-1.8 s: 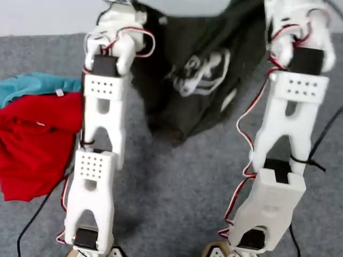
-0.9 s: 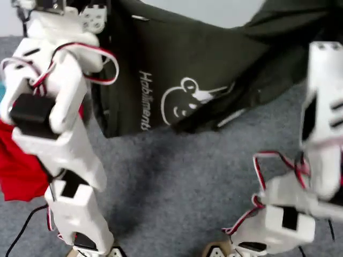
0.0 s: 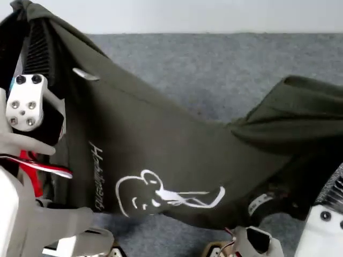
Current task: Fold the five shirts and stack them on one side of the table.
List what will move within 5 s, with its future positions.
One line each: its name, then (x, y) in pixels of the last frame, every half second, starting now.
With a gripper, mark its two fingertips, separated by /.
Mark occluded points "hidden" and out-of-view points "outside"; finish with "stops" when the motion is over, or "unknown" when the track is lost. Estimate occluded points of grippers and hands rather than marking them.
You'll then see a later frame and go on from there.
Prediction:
dark olive printed T-shirt: (177, 146) (217, 126) (208, 124) (205, 132) (203, 138) stops
left gripper: (35, 16)/(27, 14) (103, 44)/(96, 42) (137, 54)/(131, 52) (142, 63)/(137, 61) (147, 70)/(140, 69) (149, 75)/(139, 73) (148, 82)/(133, 78) (153, 81)/(135, 77) (150, 80)/(132, 76) (140, 84)/(121, 81) (134, 149)/(117, 143)
right gripper: outside (330, 59)/(337, 59) (287, 48)/(293, 48) (273, 71)/(280, 71) (265, 88)/(275, 89) (268, 97)/(283, 98) (269, 101)/(287, 102) (269, 101)/(287, 102) (268, 103)/(286, 105) (259, 131)/(278, 132) (248, 169)/(267, 170)

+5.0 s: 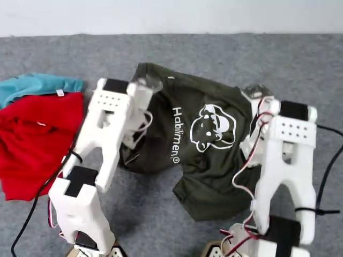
left gripper: (134, 149)/(117, 143) (141, 157)/(125, 150) (146, 166)/(131, 157) (145, 174)/(130, 164) (150, 173)/(136, 162) (146, 172)/(135, 165) (137, 175)/(130, 171) (135, 177)/(131, 174) stops
right gripper: (248, 169)/(267, 170) (247, 175)/(267, 175) (247, 179)/(266, 179) (247, 179)/(266, 179) (247, 179)/(266, 179) (247, 179)/(266, 179) (246, 181)/(265, 181) (236, 190)/(252, 189) (220, 204)/(232, 200) (205, 217)/(211, 212) (208, 208)/(213, 204)

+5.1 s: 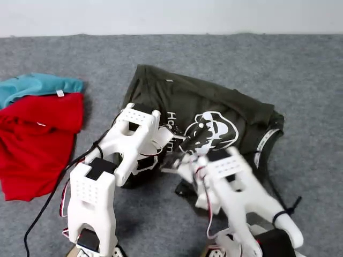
dark olive printed T-shirt: (202, 138) (202, 134) (202, 131) stops
right gripper: (209, 206)/(213, 203) (222, 186)/(227, 184) (236, 167)/(241, 165) (239, 164)/(247, 162) (239, 166)/(251, 162) (240, 168)/(256, 164) (225, 161)/(241, 155) (231, 162)/(242, 159) (237, 160)/(245, 158) (242, 158)/(249, 157) (247, 155)/(252, 154)

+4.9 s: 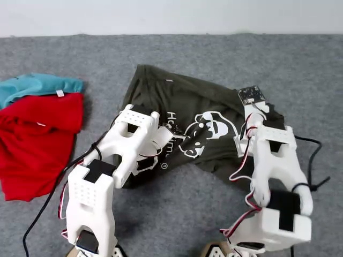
dark olive printed T-shirt: (202, 130) (201, 129) (202, 130) (210, 141) (215, 149) (216, 149) (216, 149) (219, 143) (222, 130) (236, 137) (254, 162)
left gripper: (134, 177)/(130, 175) (134, 177)/(130, 175) (134, 177)/(130, 175) (134, 177)/(130, 175) (134, 177)/(130, 175) (134, 177)/(130, 175) (135, 177)/(131, 175) (138, 158)/(134, 156) (143, 126)/(138, 124) (96, 94)/(90, 92) (72, 90)/(66, 88)
right gripper: (247, 157)/(251, 156) (251, 149)/(255, 147) (255, 145)/(259, 143) (268, 168)/(273, 168) (278, 190)/(283, 190) (277, 195)/(282, 196) (275, 197)/(280, 197) (285, 173)/(290, 174) (292, 128)/(298, 128) (315, 114)/(321, 115) (337, 129)/(342, 131)

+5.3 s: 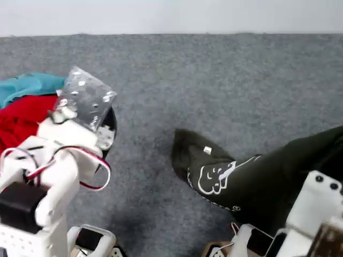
dark olive printed T-shirt: (262, 179) (239, 152) (224, 141) (226, 145) (232, 149) (223, 144) (214, 140) stops
left gripper: (109, 115)/(103, 112) (110, 124)/(105, 121) (110, 138)/(104, 134) (152, 153)/(144, 146) (192, 157)/(186, 150) (183, 134)/(179, 131) (175, 118)/(169, 114) (180, 115)/(173, 110) (185, 111)/(177, 105) (204, 139)/(192, 129) (203, 150)/(192, 140)
right gripper: (337, 141)/(342, 144) (263, 69)/(270, 67) (237, 39)/(243, 37) (275, 66)/(281, 66) (307, 90)/(312, 92) (318, 98)/(328, 104) (320, 103)/(333, 111) (320, 108)/(333, 116) (320, 112)/(333, 121) (315, 116)/(328, 125) (314, 118)/(326, 126)

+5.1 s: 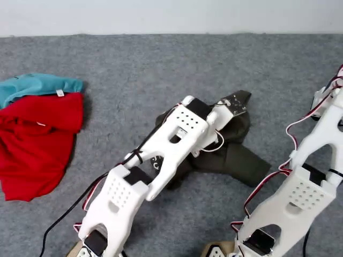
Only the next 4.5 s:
dark olive printed T-shirt: (211, 140) (211, 140) (211, 141) (211, 140) (209, 143) (204, 150) (202, 153) (202, 152) (203, 150) (205, 145)
left gripper: (202, 150)/(191, 140) (203, 148)/(191, 138) (191, 148)/(184, 143) (192, 139)/(188, 136) (186, 140)/(183, 137) (173, 154)/(170, 151) (168, 160)/(165, 156) (168, 160)/(165, 156) (165, 157)/(161, 154) (157, 150)/(152, 148)
right gripper: (314, 118)/(326, 126) (314, 118)/(326, 126) (314, 118)/(326, 126) (314, 118)/(326, 126) (294, 117)/(307, 123) (260, 116)/(275, 119) (236, 116)/(249, 115) (234, 116)/(240, 115) (246, 111)/(250, 111) (272, 104)/(276, 105)

